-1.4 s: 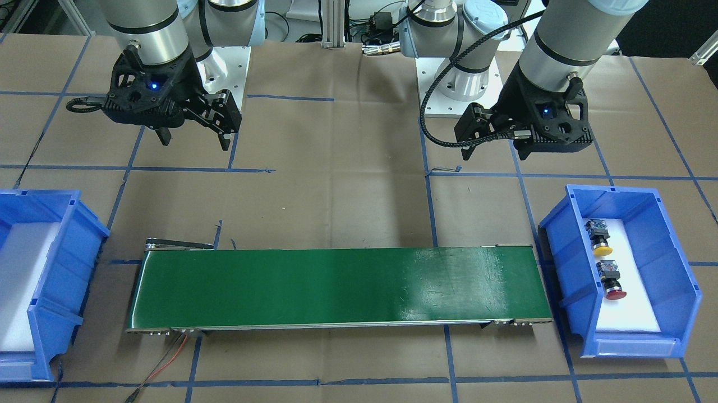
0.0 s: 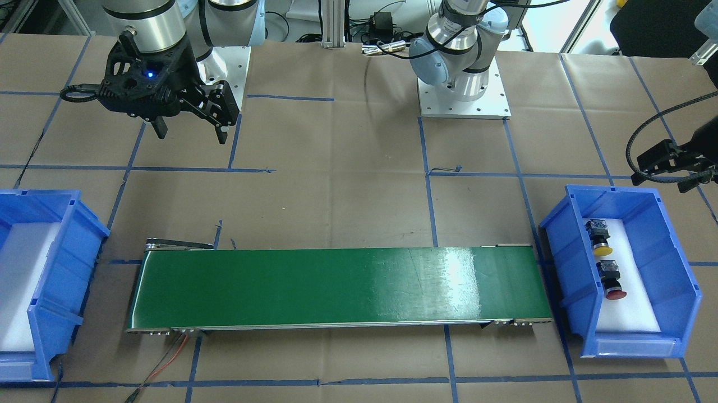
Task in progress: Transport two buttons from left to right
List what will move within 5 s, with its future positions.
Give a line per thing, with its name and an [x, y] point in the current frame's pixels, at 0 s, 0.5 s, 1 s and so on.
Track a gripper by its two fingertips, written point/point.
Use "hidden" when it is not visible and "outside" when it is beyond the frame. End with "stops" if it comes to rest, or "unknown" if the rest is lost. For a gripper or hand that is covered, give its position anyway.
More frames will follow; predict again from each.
yellow push button: [599, 237] [599, 237] [599, 237] [602, 236] [614, 232] [627, 228] [640, 225] [599, 235] [528, 255] [512, 280] [502, 285]
robot's left gripper: [677, 189]/[634, 183] [652, 220]/[612, 216] [628, 230]/[590, 227] [619, 237]/[582, 233] [613, 239]/[582, 236] [612, 239]/[595, 238] [647, 226]/[628, 224] [610, 234]/[590, 235] [529, 250]/[510, 253] [515, 274]/[497, 278] [508, 281]/[490, 284]

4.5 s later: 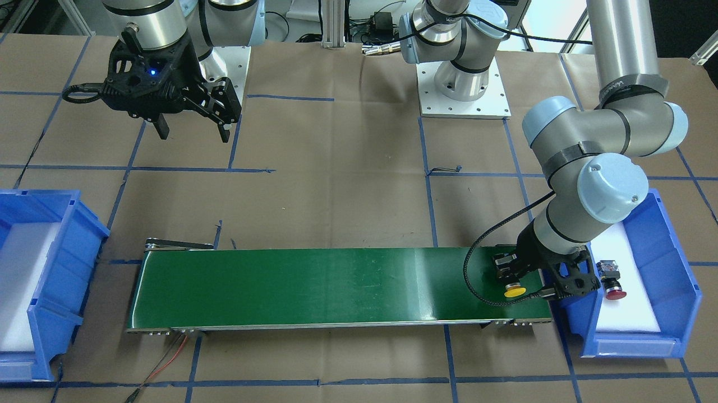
yellow push button: [513, 280] [503, 285] [490, 286] [478, 286] [467, 285] [456, 285] [445, 285] [433, 285] [421, 285] [410, 285] [400, 285]
robot's left gripper: [515, 273]/[498, 277] [507, 281]/[490, 284] [527, 278]/[487, 285] [548, 254]/[502, 258] [599, 238]/[549, 237] [657, 237]/[609, 233] [664, 253]/[621, 249] [649, 269]/[610, 267] [633, 271]/[595, 270] [627, 272]/[590, 271] [623, 274]/[591, 274]

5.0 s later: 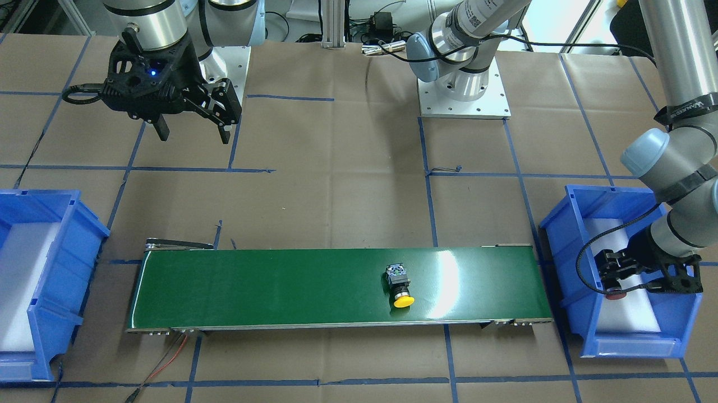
yellow push button: [399, 285] [387, 285] [375, 286] [363, 287] [352, 287] [340, 287] [329, 288] [317, 288] [306, 288] [294, 289] [282, 289]
red push button: [611, 280] [623, 282] [644, 273] [672, 256] [625, 261] [571, 266] [532, 276] [516, 286] [509, 285] [502, 285] [491, 285]
robot's left gripper: [622, 275]/[591, 274] [618, 278]/[601, 277] [646, 274]/[628, 274] [673, 251]/[653, 250] [643, 252]/[622, 251] [571, 258]/[550, 258] [533, 269]/[514, 269] [520, 279]/[502, 279] [522, 277]/[502, 277] [544, 271]/[500, 271] [538, 227]/[490, 224]
robot's right gripper: [226, 142]/[172, 139] [226, 142]/[171, 139] [226, 142]/[171, 140] [226, 143]/[172, 140] [226, 143]/[171, 140] [227, 143]/[172, 140] [227, 144]/[173, 141] [227, 144]/[173, 141] [228, 144]/[174, 141] [227, 141]/[172, 138] [227, 169]/[173, 166]

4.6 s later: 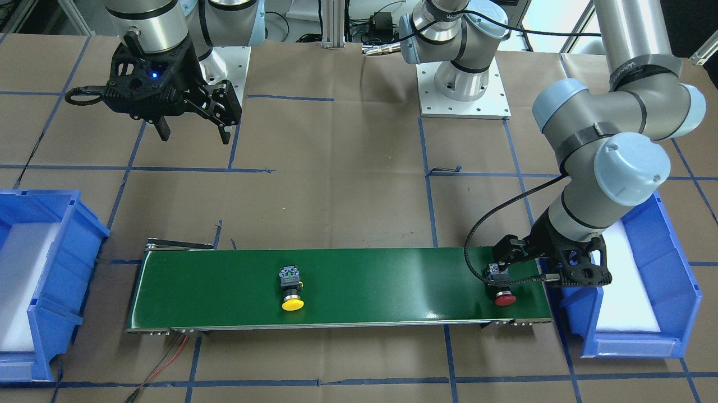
yellow push button: [292, 289] [279, 289] [266, 289] [254, 289] [243, 290] [232, 290] [213, 289] [145, 278] hidden hidden [21, 240]
red push button: [500, 284] [489, 285] [477, 285] [466, 285] [455, 285] [444, 285] [433, 286] [423, 287] [413, 287] [402, 287] [391, 287]
robot's left gripper: [546, 265]/[501, 265] [532, 216]/[483, 213] [520, 187]/[470, 184] [518, 176]/[468, 175] [511, 172]/[460, 171] stops
robot's right gripper: [227, 143]/[172, 140] [228, 185]/[174, 182] [234, 259]/[181, 257] [245, 284]/[196, 283] [261, 284]/[215, 284] [262, 284]/[220, 283] [237, 284]/[217, 283] [168, 272]/[146, 270] [21, 248]/outside [30, 237]/[8, 236] [50, 239]/[30, 239]

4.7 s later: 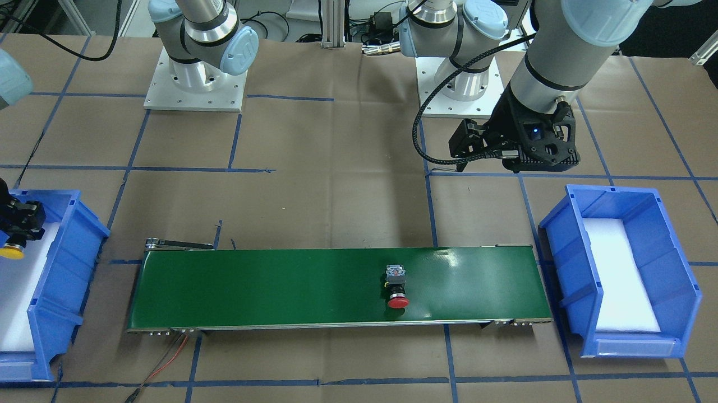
yellow push button: [15, 238] [27, 241] [40, 244] stops
red push button: [396, 287] [386, 287] [376, 288] [365, 288] [355, 288] [345, 288] [335, 288] [326, 288] [316, 288] [306, 288] [296, 289]
robot's right gripper: [43, 237]/[23, 236] [58, 243]/[39, 242] [67, 242]/[45, 242] [63, 244]/[19, 242] [16, 235]/outside [86, 210]/[34, 202] [180, 197]/[128, 190] [214, 199]/[160, 194] [218, 209]/[165, 204] [222, 220]/[172, 213] [223, 225]/[173, 218]

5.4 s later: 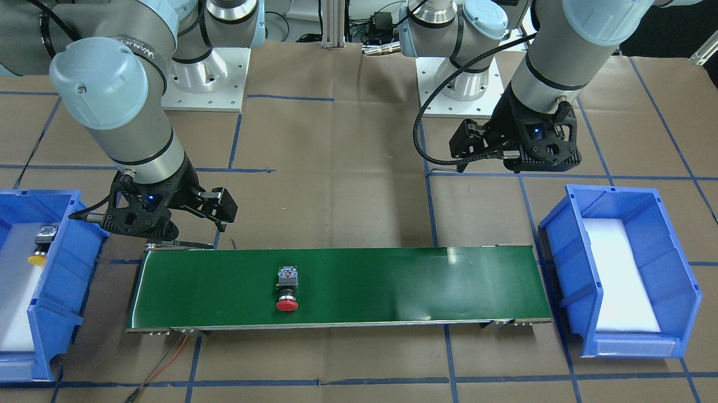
red push button: [287, 289] [276, 289] [265, 289] [253, 289] [241, 291] [231, 291] [222, 292] hidden hidden hidden [6, 297]
robot's right gripper: [224, 226]/[174, 220] [225, 232]/[175, 226] [229, 258]/[180, 252] [239, 278]/[191, 273] [245, 289]/[199, 285] [249, 292]/[207, 287] [241, 284]/[214, 281] [204, 281]/[183, 279] [37, 272]/[11, 271] outside [20, 287]/outside

